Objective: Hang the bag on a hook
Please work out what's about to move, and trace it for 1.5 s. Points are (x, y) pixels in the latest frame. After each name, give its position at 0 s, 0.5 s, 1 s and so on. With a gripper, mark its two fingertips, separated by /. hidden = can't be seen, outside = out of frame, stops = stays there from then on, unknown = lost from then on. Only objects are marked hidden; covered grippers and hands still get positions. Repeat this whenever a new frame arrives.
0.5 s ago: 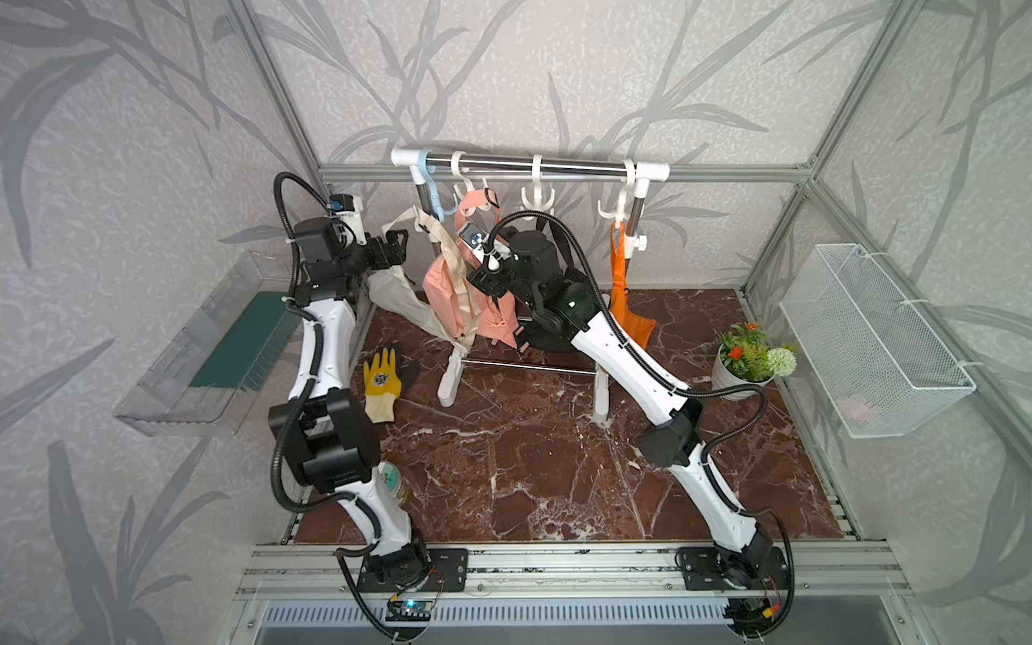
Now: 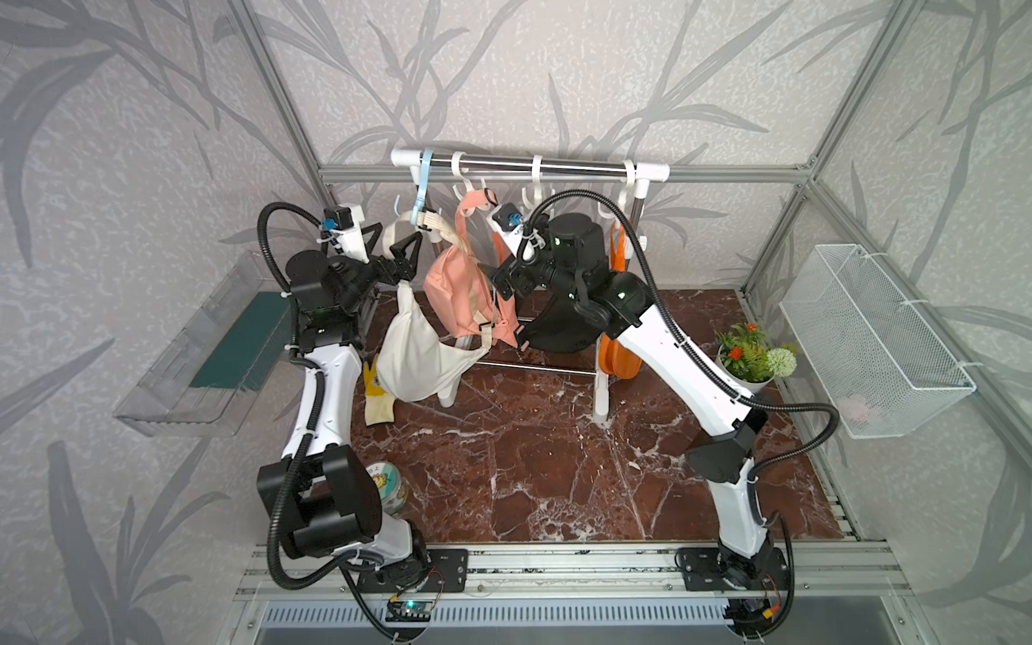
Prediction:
cream sling bag: (426, 340) (458, 352) (464, 350) (472, 350)
robot's left gripper: (382, 226)/(420, 234) (402, 251)/(434, 262) (370, 332)/(414, 324) (392, 403)/(430, 391)
robot's right gripper: (480, 265)/(515, 229) (507, 299)/(540, 267) (620, 343)/(660, 328) (655, 372)/(695, 366)

